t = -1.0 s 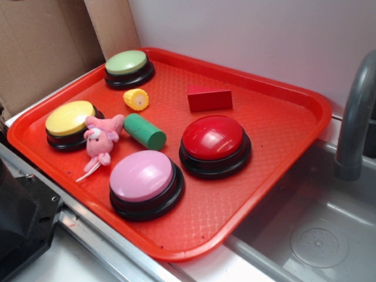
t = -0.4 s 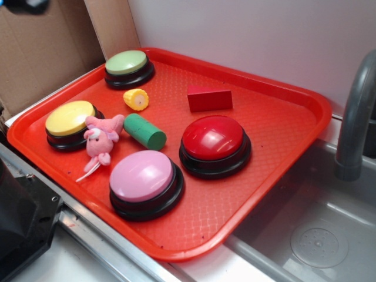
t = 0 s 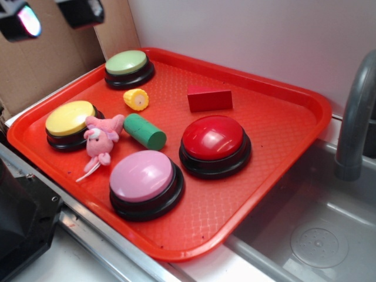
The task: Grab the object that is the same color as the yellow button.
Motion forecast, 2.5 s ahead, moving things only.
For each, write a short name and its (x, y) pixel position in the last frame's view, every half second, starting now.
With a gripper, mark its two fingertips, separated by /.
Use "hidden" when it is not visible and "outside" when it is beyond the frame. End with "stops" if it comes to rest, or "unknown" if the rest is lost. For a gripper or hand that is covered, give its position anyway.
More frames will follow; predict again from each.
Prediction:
yellow toy corn piece: (136, 99) (136, 99) (136, 99) (141, 98) (143, 85) (133, 56)
robot's right gripper: (42, 40)/(91, 29) (97, 71)/(140, 52) (115, 96)/(151, 78) (129, 109)/(162, 93) (140, 106)/(164, 94) (131, 68)/(159, 62)

